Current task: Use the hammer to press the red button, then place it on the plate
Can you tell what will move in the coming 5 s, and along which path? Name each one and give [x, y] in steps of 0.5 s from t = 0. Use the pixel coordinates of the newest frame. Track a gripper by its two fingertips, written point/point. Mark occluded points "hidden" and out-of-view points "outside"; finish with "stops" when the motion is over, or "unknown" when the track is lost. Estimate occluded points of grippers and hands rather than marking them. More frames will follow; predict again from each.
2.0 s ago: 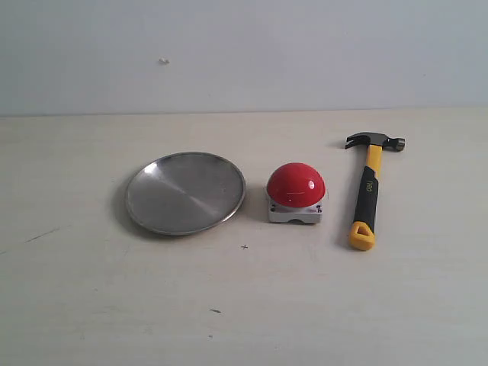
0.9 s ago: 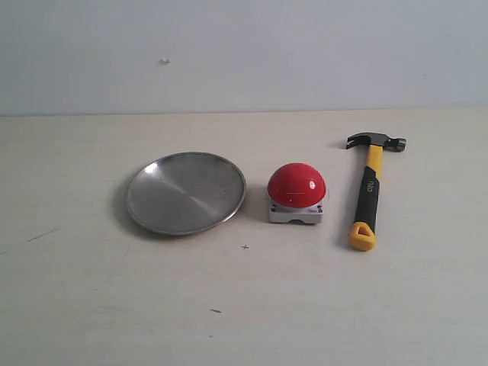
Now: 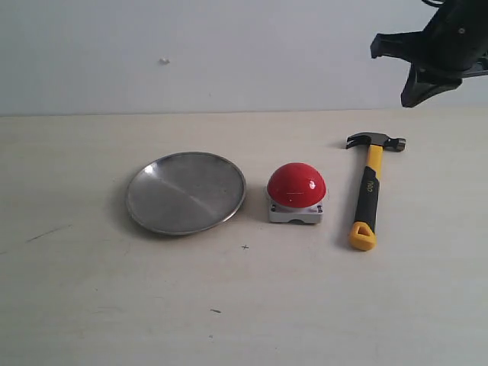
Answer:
black and yellow claw hammer: [370, 188] [370, 188] [370, 188] [373, 188] [377, 188] hidden hidden hidden hidden hidden [477, 131]
robot's right gripper: [406, 101]/[406, 101] [361, 138]/[386, 145] [356, 151]/[389, 159] [363, 162]/[395, 170] [367, 165]/[389, 170] [368, 159]/[385, 162] [384, 97]/[403, 100] outside outside outside outside

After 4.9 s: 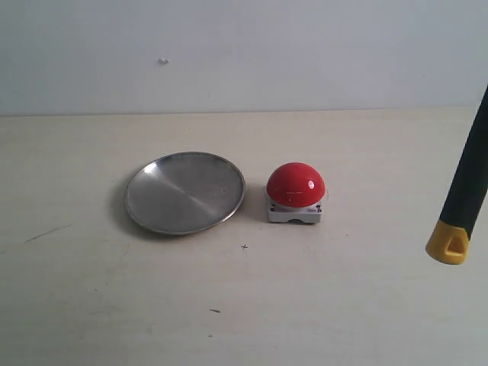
black and yellow claw hammer: [485, 131] [447, 132] [409, 133] [405, 137] [400, 136] [398, 134] [398, 134] [384, 132] [315, 124] [257, 133] [229, 169]
robot's left gripper: outside outside [176, 104]/[186, 103] [363, 181]/[404, 204] [386, 154]/[435, 178] [394, 176]/[437, 196] [402, 180]/[424, 189] [386, 165]/[406, 170] [294, 121]/[312, 126] [241, 158]/[259, 168] [217, 188]/[235, 198]
robot's right gripper: outside [461, 36]/[485, 45] [401, 64]/[425, 69] [394, 70]/[418, 73] [386, 74]/[410, 78] [386, 71]/[410, 75] [387, 74]/[410, 78] [389, 97]/[426, 102] [439, 127]/[470, 130] outside outside

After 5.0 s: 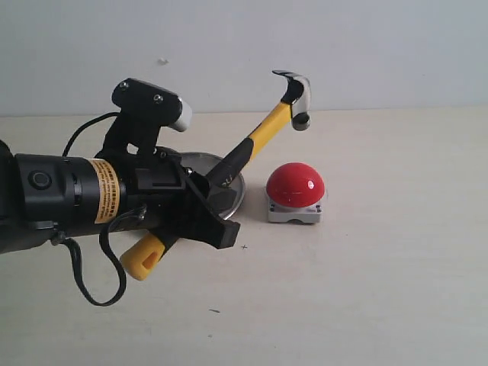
black and yellow claw hammer: [229, 169] [231, 191] [236, 178] [247, 136] [224, 154] [185, 99] [148, 76] [168, 125] [193, 172] [188, 186] [187, 192]
robot's left gripper: [217, 188]/[235, 198] [216, 209]/[234, 219] [222, 203]/[240, 212] [237, 167]/[254, 175] [216, 163]/[235, 170] [160, 86]/[183, 91] [142, 88]/[159, 83] [185, 166]/[200, 161] [196, 192]/[210, 187] [191, 204]/[205, 198] [191, 208]/[205, 204]

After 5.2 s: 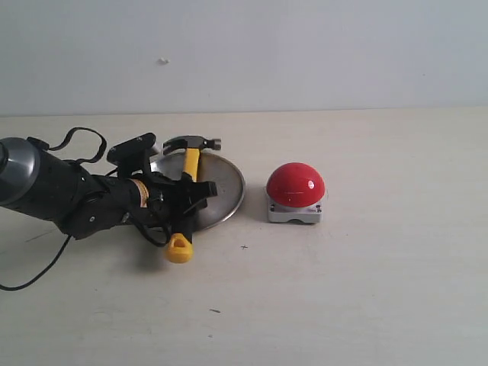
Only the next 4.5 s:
robot's left gripper: [184, 210]/[209, 203] [173, 158]/[203, 152] [146, 131]/[147, 131] [47, 125]/[48, 125] outside outside outside outside stops

